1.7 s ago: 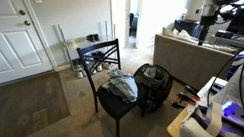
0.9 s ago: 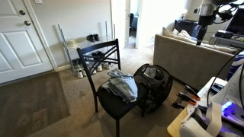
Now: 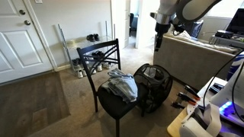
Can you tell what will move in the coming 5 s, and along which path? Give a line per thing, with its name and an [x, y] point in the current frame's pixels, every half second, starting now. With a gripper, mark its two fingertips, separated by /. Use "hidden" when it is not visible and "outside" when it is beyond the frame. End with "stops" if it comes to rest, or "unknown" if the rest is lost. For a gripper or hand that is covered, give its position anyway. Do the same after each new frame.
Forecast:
gripper: [157, 43]/[156, 51] [148, 44]/[147, 52] [148, 44]/[147, 51] [148, 44]/[146, 52] [139, 53]/[138, 60] [129, 62]/[126, 68] [125, 69]/[121, 74] [123, 71]/[119, 76] [123, 70]/[119, 75] [126, 71]/[123, 77] [124, 76]/[122, 81]

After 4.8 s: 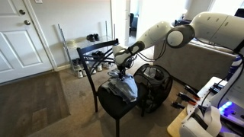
grey garment: [122, 85] [122, 85] [122, 86] [122, 85] [122, 83] [123, 81] [123, 79] [125, 78] [129, 78] [133, 77] [135, 77]
gripper: [125, 76]/[123, 81] [123, 77]/[122, 81] [125, 82]/[124, 86] [125, 83]/[125, 85] [125, 81]/[125, 82] [127, 74]/[127, 74] [130, 70]/[130, 70] [136, 66]/[136, 67] [144, 65]/[143, 66] [149, 62]/[149, 62] [151, 58]/[151, 58]

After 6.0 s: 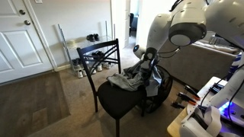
gripper: [155, 67]/[154, 67] [153, 73]/[152, 74] [154, 74]/[154, 75] [154, 72]/[154, 72] [159, 73]/[158, 73] [160, 77]/[159, 77] [160, 75]/[158, 76] [162, 72]/[156, 74] [158, 67]/[151, 70] [144, 68]/[138, 73] [140, 71]/[135, 78]

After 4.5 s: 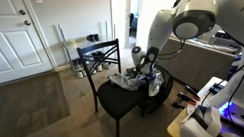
grey garment: [139, 79] [139, 79] [139, 79] [139, 79] [139, 79] [139, 79] [139, 78] [141, 78] [142, 77] [142, 76] [143, 75]
gripper: [144, 69]/[137, 74] [139, 71]/[135, 78] [133, 75]/[131, 83] [130, 78]/[129, 84] [131, 80]/[131, 85] [132, 82]/[132, 84] [132, 78]/[132, 78] [137, 73]/[137, 73] [139, 73]/[138, 73] [136, 64]/[136, 65] [145, 62]/[145, 62]

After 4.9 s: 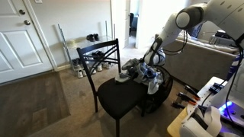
gripper: [143, 62]/[142, 62] [159, 66]/[159, 66] [164, 70]/[163, 70] [151, 77]/[150, 78] [150, 78]/[148, 80] [150, 76]/[148, 79] [151, 70]/[147, 76] [150, 69]/[145, 76] [140, 70]/[135, 76] [138, 68]/[134, 74] [139, 68]/[135, 74]

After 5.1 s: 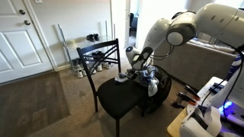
gripper: [139, 68]/[135, 74] [139, 67]/[134, 73] [140, 67]/[136, 73] [141, 67]/[137, 73] [140, 67]/[136, 73] [144, 68]/[139, 72] [146, 70]/[141, 72] [143, 72]/[141, 72] [145, 70]/[144, 71] [149, 70]/[148, 70] [153, 68]/[152, 68]

